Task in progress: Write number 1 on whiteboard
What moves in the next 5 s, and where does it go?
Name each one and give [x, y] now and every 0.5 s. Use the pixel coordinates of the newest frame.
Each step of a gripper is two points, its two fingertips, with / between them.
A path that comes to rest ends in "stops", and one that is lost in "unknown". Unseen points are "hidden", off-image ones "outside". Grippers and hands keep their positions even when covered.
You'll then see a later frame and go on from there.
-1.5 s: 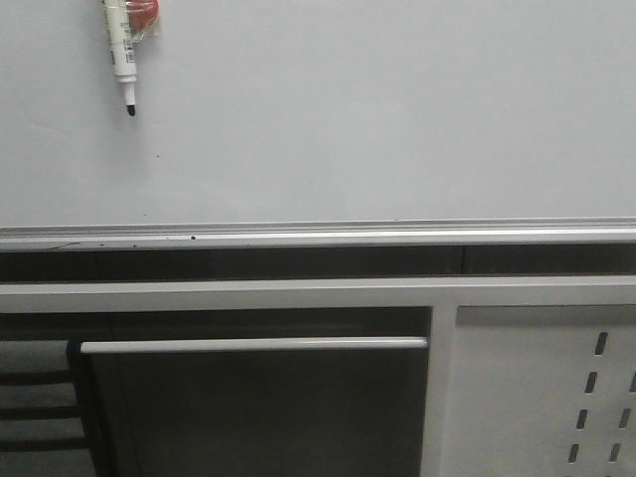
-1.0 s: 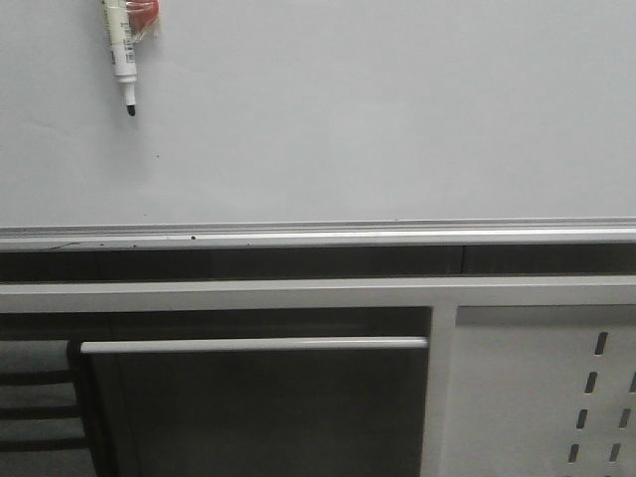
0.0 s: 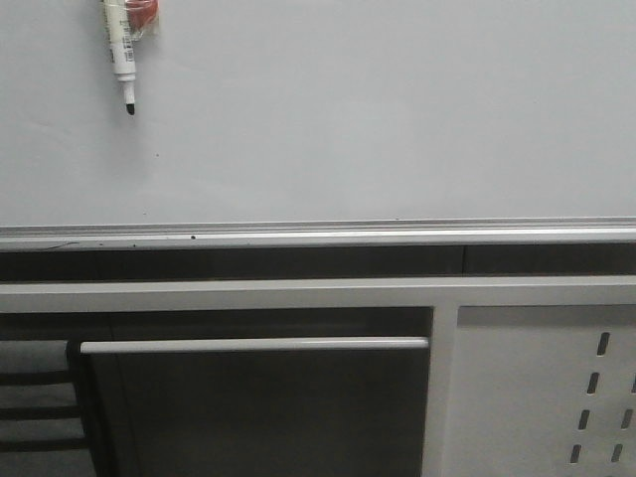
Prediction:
white marker with red magnet: [121, 18] [121, 18] [121, 18] [121, 18] [121, 18] [128, 23] [161, 49] [194, 76] [328, 114] [390, 106] [386, 99]
left gripper: outside outside outside outside [90, 2]/[82, 0] [140, 5]/[128, 5] [175, 32]/[163, 29] [210, 58]/[197, 54] [339, 119]/[325, 105] [404, 117]/[388, 101] [408, 119]/[388, 102]

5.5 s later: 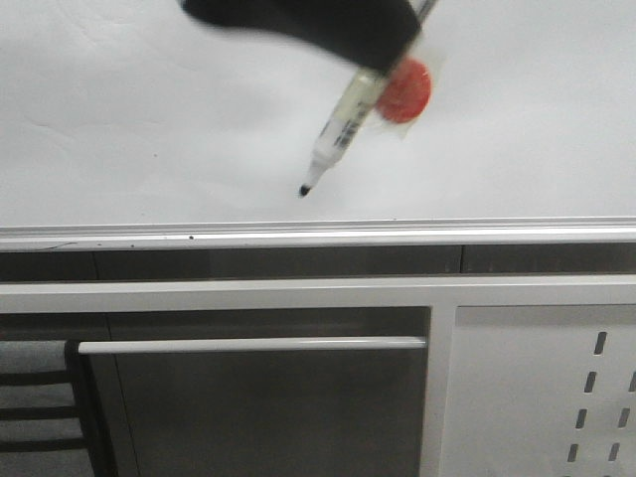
white marker with red magnet: [386, 70] [447, 10] hidden [409, 81] [355, 54] [336, 16] [328, 28] [317, 23] [285, 16] [189, 9] [169, 8]
left gripper: [405, 46]/[390, 32] outside outside outside outside outside [374, 36]/[348, 26] [349, 19]/[328, 12] [304, 5]/[288, 2] outside [171, 0]/[161, 0]

